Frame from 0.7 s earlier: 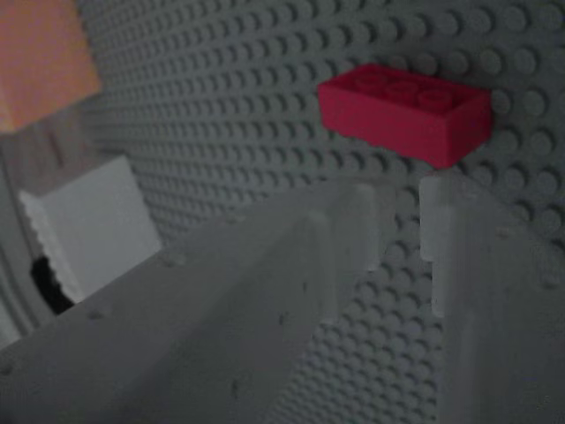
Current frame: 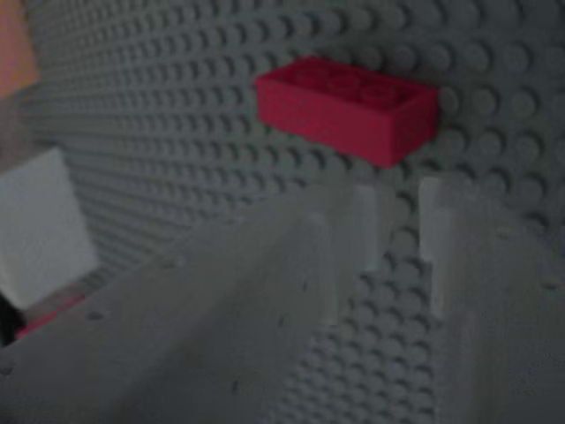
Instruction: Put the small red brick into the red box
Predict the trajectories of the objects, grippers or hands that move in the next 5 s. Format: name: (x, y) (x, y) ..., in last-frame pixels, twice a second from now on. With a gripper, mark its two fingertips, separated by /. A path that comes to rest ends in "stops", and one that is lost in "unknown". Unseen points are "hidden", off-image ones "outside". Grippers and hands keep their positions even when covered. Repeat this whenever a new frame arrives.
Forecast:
small red brick: (348, 110) (386, 159) (385, 180) (374, 194) (362, 207) (366, 212) (373, 214) (377, 214) (377, 213) hidden hidden
white robot gripper: (388, 200)/(424, 196) (369, 198)/(424, 196) (322, 196)/(424, 196) (268, 194)/(424, 196) (214, 191)/(424, 196) (246, 193)/(424, 196) (299, 195)/(424, 196) (331, 196)/(424, 196) (320, 195)/(424, 196) (294, 192)/(424, 196) (320, 194)/(424, 196)

